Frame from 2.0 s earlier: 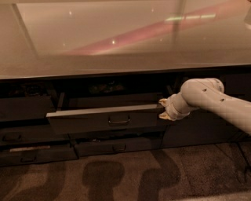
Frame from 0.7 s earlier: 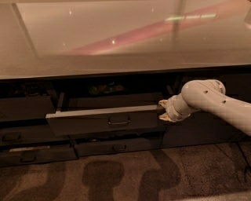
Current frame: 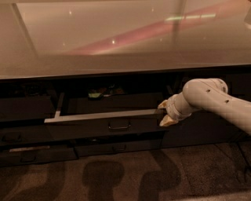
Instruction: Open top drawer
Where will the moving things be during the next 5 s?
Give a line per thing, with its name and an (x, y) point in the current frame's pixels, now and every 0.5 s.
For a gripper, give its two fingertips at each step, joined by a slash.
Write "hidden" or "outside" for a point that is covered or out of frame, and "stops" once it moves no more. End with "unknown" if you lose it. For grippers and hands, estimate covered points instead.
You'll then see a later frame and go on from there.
robot gripper: (158, 107)/(160, 125) (161, 93)/(166, 130) (166, 84)/(169, 125) (166, 93)/(167, 111) (167, 100)/(167, 104) (167, 102)/(167, 106) (166, 104)/(166, 108) (168, 106)/(168, 109) (170, 107)/(170, 111) (168, 108)/(168, 112) (162, 107)/(163, 111)

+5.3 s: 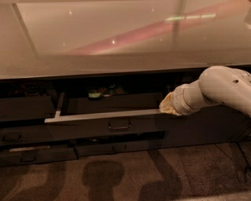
dark grey drawer: (115, 112) (115, 112) (115, 112) (115, 112) (115, 112) (115, 112) (115, 112) (115, 112) (115, 114) (116, 116) (116, 117)
robot gripper: (160, 106)/(160, 110) (160, 102)/(161, 105) (165, 91)/(166, 94) (165, 95)/(167, 99) (166, 100)/(167, 103) (164, 101)/(165, 104) (158, 103)/(159, 106) (154, 106)/(156, 109) (155, 109)/(156, 112) (156, 107)/(158, 114) (157, 101)/(159, 117)

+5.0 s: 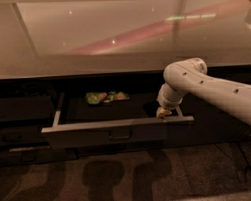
dark grey drawer: (116, 117) (117, 128) (119, 139) (120, 145) (120, 146) (120, 146) (120, 146) (120, 146) (120, 146) (120, 151) (121, 158)
green chip bag: (106, 95) (106, 107) (107, 121) (107, 128) (107, 129) (107, 129) (107, 129) (107, 129) (107, 129) (108, 136) (108, 148)
robot gripper: (157, 101)/(159, 117) (161, 97)/(165, 134) (165, 102)/(169, 144) (169, 114)/(173, 159) (170, 118)/(175, 164) (170, 120)/(175, 165) (169, 122)/(175, 168) (167, 124)/(176, 170) (164, 128)/(175, 174) (163, 137)/(173, 183) (166, 148)/(179, 195)

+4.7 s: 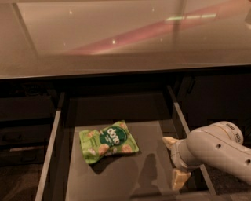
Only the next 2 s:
dark grey drawer: (121, 155) (121, 160) stops
green chip bag: (108, 142) (108, 151) (108, 154) stops
robot gripper: (164, 139)/(175, 189) (168, 153)/(181, 198) (170, 154)/(183, 199) (171, 145)/(183, 197) (174, 129)/(184, 185)

